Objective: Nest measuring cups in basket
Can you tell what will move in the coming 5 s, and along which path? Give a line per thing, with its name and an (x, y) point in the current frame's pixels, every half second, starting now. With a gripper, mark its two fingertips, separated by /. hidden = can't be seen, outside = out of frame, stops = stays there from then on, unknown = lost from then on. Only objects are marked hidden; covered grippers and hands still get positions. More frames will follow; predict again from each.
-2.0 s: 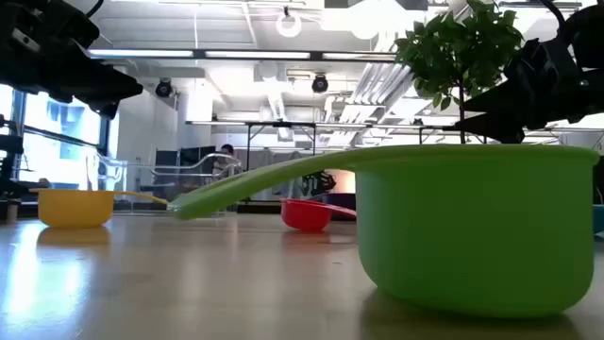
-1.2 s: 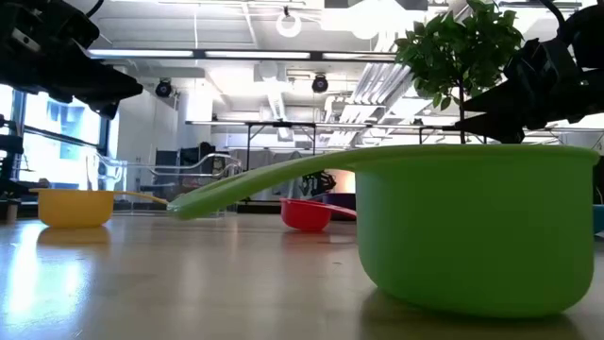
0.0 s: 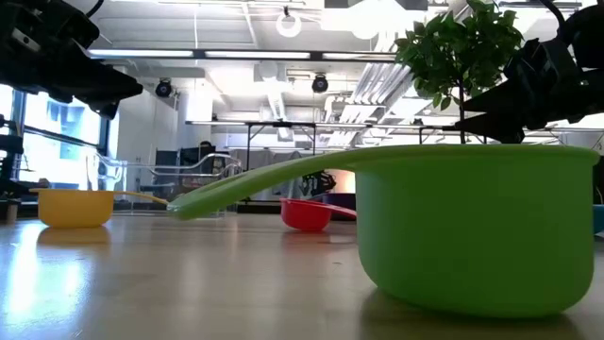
robot's left gripper: (141, 92)/(136, 88) (144, 92)/(139, 89) (143, 93)/(139, 86) (146, 7)/outside outside (108, 12)/(107, 1) (52, 28)/(50, 17) outside outside outside outside

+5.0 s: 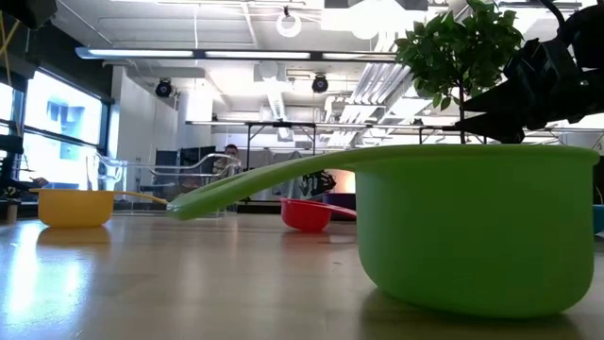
orange measuring cup: hidden hidden hidden hidden hidden hidden hidden (91, 92) (149, 174) (126, 191) (127, 197)
robot's left gripper: outside outside outside outside outside outside outside (115, 108)/(115, 108) (149, 162)/(149, 162) (137, 175)/(137, 174) (134, 174)/(134, 173)

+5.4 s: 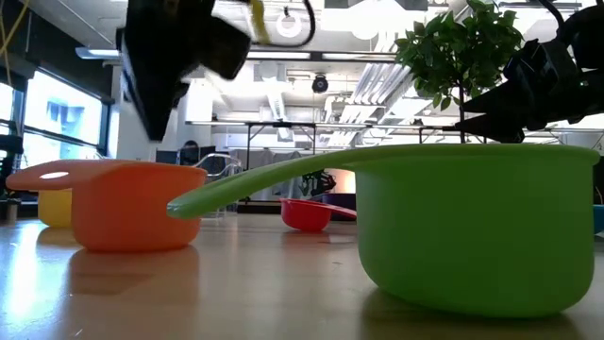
robot's left gripper: (154, 137)/(155, 133) (145, 12)/(146, 2) outside outside outside outside outside stops
robot's right gripper: (460, 111)/(455, 129) (460, 111)/(455, 129) (457, 104)/(455, 130) (471, 16)/(456, 51) outside outside/(428, 8) outside outside/(534, 30) (482, 61)/(586, 114) (493, 168)/outside (498, 202)/(566, 231)

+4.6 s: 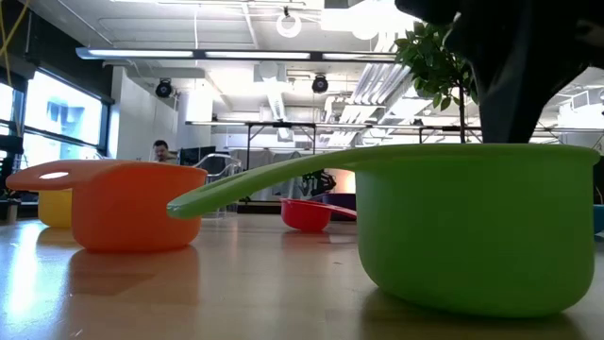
green measuring cup: (451, 221) (439, 206) (379, 130) (319, 55) (274, 43) (229, 32) (191, 29) (166, 61) (156, 83) (153, 104) (152, 114)
robot's right gripper: (488, 182)/(602, 232) (510, 207)/(555, 227) (522, 212)/(524, 213) (361, 112)/(361, 112) (282, 87)/(282, 87) (245, 76)/(245, 76) (204, 48)/(204, 48) (190, 87)/(190, 87) (187, 117)/(187, 118) (186, 138)/(186, 138) (185, 151)/(187, 153)

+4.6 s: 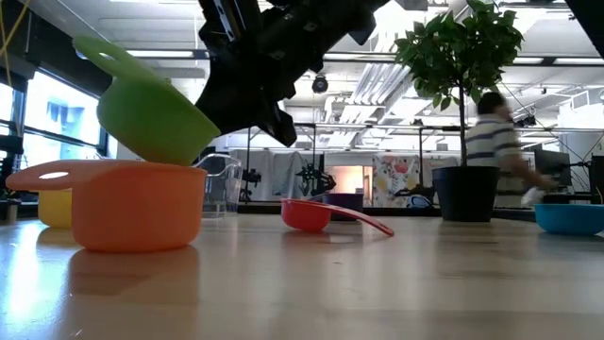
green measuring cup: (153, 109) (151, 116) (150, 122) (148, 117) (148, 114) (143, 144) (133, 192) stops
orange measuring cup: (127, 202) (127, 202) (127, 202) (127, 202) (130, 202) (135, 202) stops
robot's left gripper: outside outside outside outside outside outside outside outside outside (81, 52)/(78, 47) (51, 104)/(49, 102)
robot's right gripper: (186, 138)/(186, 138) (183, 151)/(185, 153) (185, 153)/(187, 155) (185, 153)/(187, 155) (187, 154)/(189, 156) (188, 153)/(194, 160) (180, 131)/(195, 152) (189, 83)/(206, 107) (256, 76)/(274, 94) (326, 84)/(341, 94) (344, 99)/(357, 105)

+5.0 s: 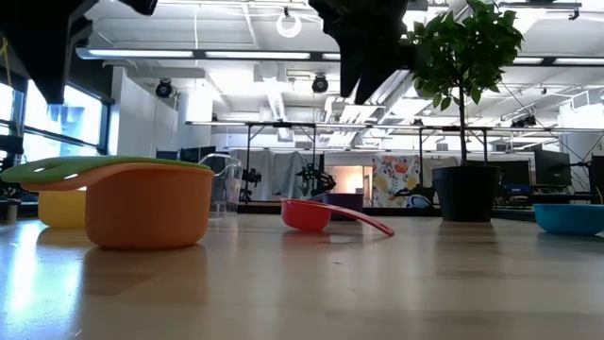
green measuring cup: (133, 192) (135, 192) (137, 192) (147, 193) stops
robot's left gripper: (51, 104)/(49, 102) (6, 144)/(4, 141) (19, 183)/(19, 181) (75, 180)/(76, 176) (77, 170)/(76, 165) (85, 87)/(82, 82) (143, 22)/(142, 17) (166, 4)/(167, 0) (174, 20)/(175, 16) (179, 31)/(181, 28) (179, 33)/(182, 30)
robot's right gripper: (344, 99)/(357, 105) (346, 104)/(357, 109) (348, 104)/(358, 110) (348, 104)/(358, 110) (348, 104)/(358, 110) (347, 103)/(358, 109) (334, 102)/(348, 108) (331, 116)/(346, 120) (328, 127)/(339, 131) (327, 163)/(336, 164) (327, 193)/(336, 192)

